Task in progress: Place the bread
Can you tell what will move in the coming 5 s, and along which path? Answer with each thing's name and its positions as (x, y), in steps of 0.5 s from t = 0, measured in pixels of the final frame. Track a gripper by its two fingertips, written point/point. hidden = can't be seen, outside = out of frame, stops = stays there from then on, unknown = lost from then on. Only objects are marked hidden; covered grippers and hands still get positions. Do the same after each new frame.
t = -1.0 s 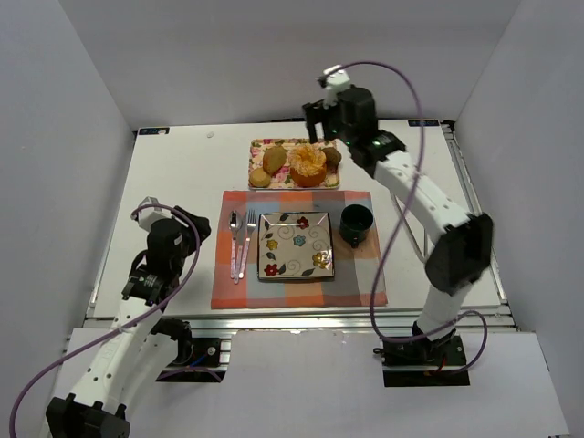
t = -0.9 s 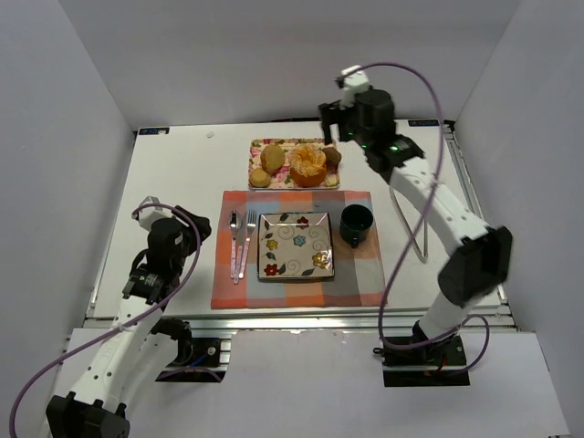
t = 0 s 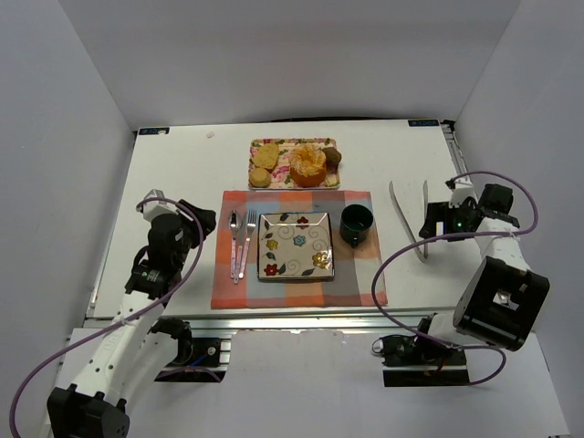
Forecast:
metal tongs: (413, 220) (413, 220) (413, 217) (381, 161) (350, 161) (332, 174) stops
robot's right gripper: (421, 233)/(446, 230) (405, 240)/(429, 238) (408, 227)/(422, 226) (405, 203)/(412, 202) (365, 165)/(374, 158) (337, 180)/(343, 168) (330, 183)/(336, 171) (334, 184)/(339, 172) (333, 184)/(340, 170) (333, 180)/(339, 167) (333, 181)/(336, 176)

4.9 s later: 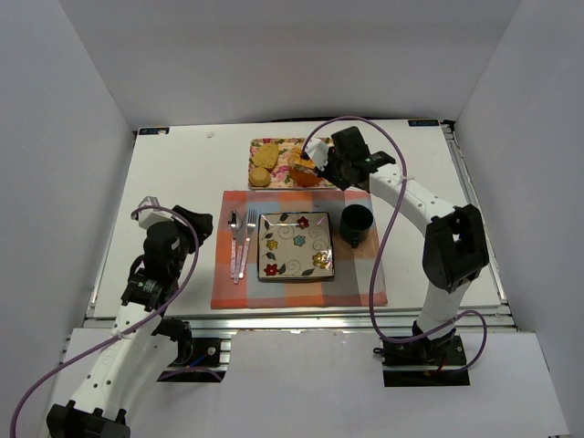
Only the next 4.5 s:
large orange round bread: (306, 166) (294, 156) (288, 174) (287, 217) (291, 231) (294, 236) stops
metal tongs: (330, 173) (325, 164) (327, 185) (335, 222) (339, 238) (338, 241) (360, 193) (408, 200) (424, 213) (419, 217)
robot's right gripper: (333, 181)/(335, 176) (330, 169)/(333, 165) (339, 191)/(341, 186) (343, 230)/(344, 225) (343, 248)/(345, 237) (340, 242)/(342, 234) (388, 186)/(392, 184) (429, 210)/(432, 210) (414, 224)/(429, 225) (422, 198)/(449, 197)

